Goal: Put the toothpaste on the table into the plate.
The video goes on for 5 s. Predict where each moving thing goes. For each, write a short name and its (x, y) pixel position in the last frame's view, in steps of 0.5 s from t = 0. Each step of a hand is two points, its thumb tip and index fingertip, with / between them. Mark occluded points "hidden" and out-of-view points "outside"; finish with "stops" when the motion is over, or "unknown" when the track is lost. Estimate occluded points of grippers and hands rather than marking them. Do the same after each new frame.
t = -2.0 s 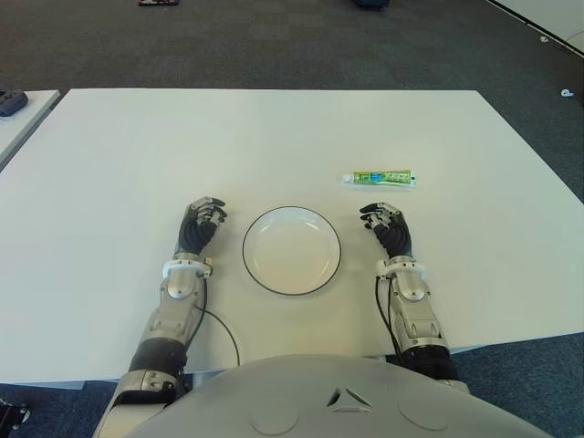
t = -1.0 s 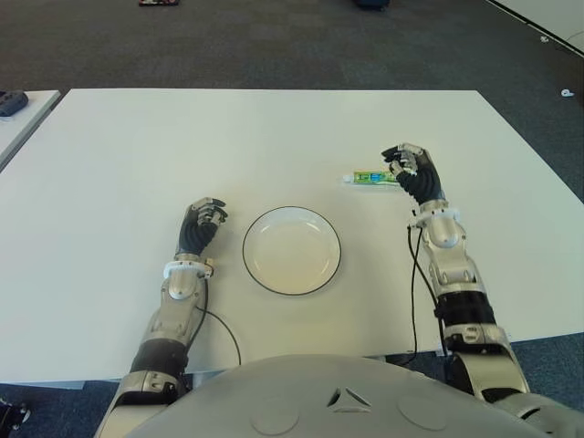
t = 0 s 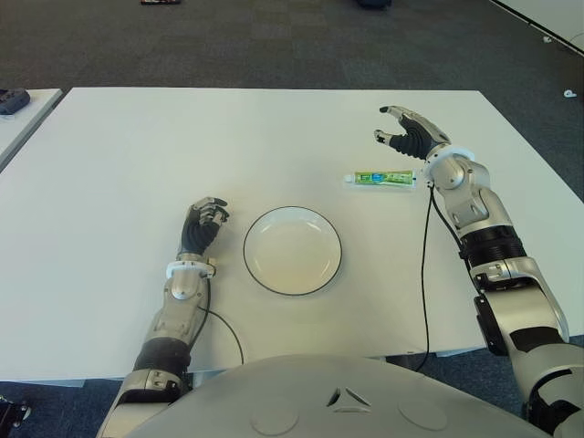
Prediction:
green toothpaste tube: (380, 178) (380, 178) (380, 178) (380, 178) (380, 178) (376, 177) (369, 175) (360, 177) (352, 179) (349, 179) (347, 180)
left robot hand: (220, 213)/(227, 203) (221, 213)/(228, 203) (222, 213)/(229, 203) (222, 213)/(230, 203) (220, 213)/(228, 204) (220, 217)/(228, 207) (218, 220)/(226, 210) (215, 222)/(224, 212) stops
right robot hand: (376, 132)/(380, 109) (370, 143)/(371, 126) (374, 154)/(373, 137) (386, 166)/(384, 150) (392, 180)/(390, 165) (391, 188)/(388, 172) (381, 194)/(379, 176) (375, 193)/(370, 175) (360, 190)/(353, 170) (356, 192)/(348, 168) (352, 193)/(342, 167)

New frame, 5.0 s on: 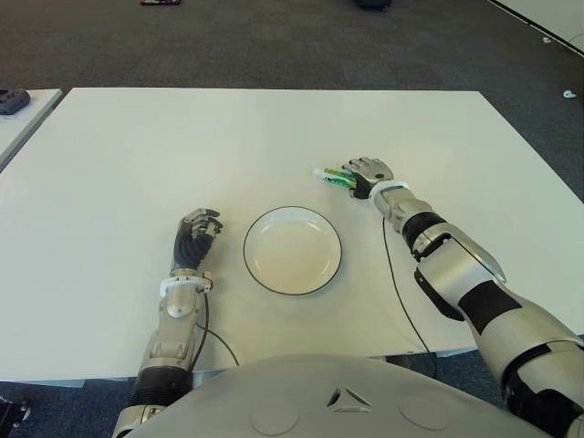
green toothpaste tube: (347, 180) (347, 180) (347, 182) (347, 181) (347, 180) (348, 177) (347, 169) (334, 145) (319, 137) (293, 157) (277, 204)
right robot hand: (352, 193)/(342, 167) (353, 193)/(343, 167) (353, 193)/(345, 172) (353, 191)/(346, 172) (352, 189)/(346, 172) (352, 185)/(347, 171) (351, 178)/(347, 162) (338, 154)/(334, 135) (323, 145)/(317, 127) (302, 164)/(290, 148) (287, 207)/(271, 195)

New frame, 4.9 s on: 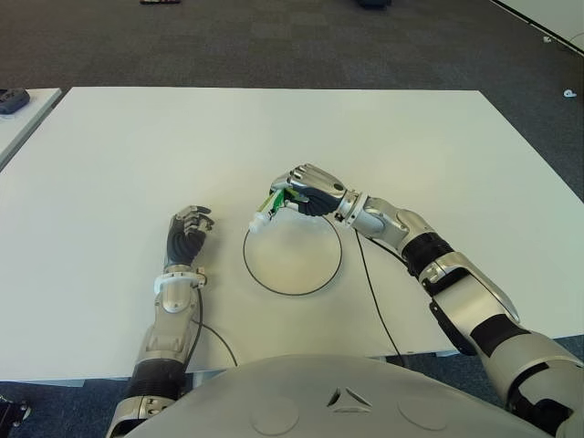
green toothpaste tube: (276, 199) (278, 223) (282, 245) (283, 256) stops
white plate with dark rim: (292, 251) (292, 251) (291, 252) (285, 259) stops
left robot hand: (203, 221)/(211, 211) (203, 221)/(211, 211) (203, 221)/(211, 211) (203, 222)/(210, 212) (203, 221)/(211, 211) (203, 221)/(210, 211) (204, 219)/(212, 209) (205, 218)/(211, 208) (206, 215)/(213, 206) (207, 213)/(214, 204) (208, 209)/(216, 199)
right robot hand: (287, 203)/(271, 191) (287, 223)/(270, 213) (291, 243)/(271, 233) (297, 252)/(266, 231) (292, 249)/(261, 224) (288, 240)/(257, 211) (279, 201)/(252, 158) (298, 151)/(287, 108) (338, 133)/(328, 120) (355, 158)/(347, 148) (359, 174)/(351, 164)

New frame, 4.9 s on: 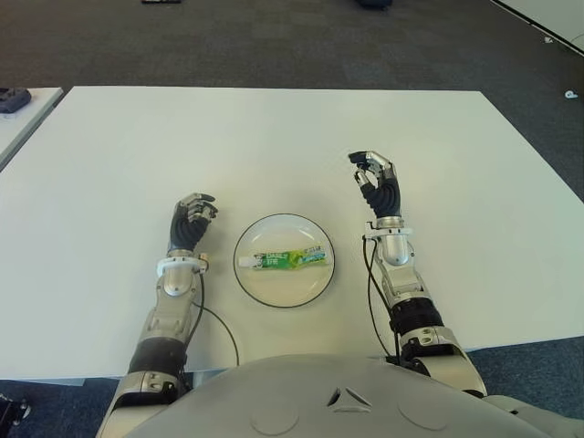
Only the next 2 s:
right robot hand: (358, 172)/(350, 161) (362, 185)/(356, 177) (360, 193)/(354, 185) (358, 200)/(351, 193) (357, 206)/(349, 199)

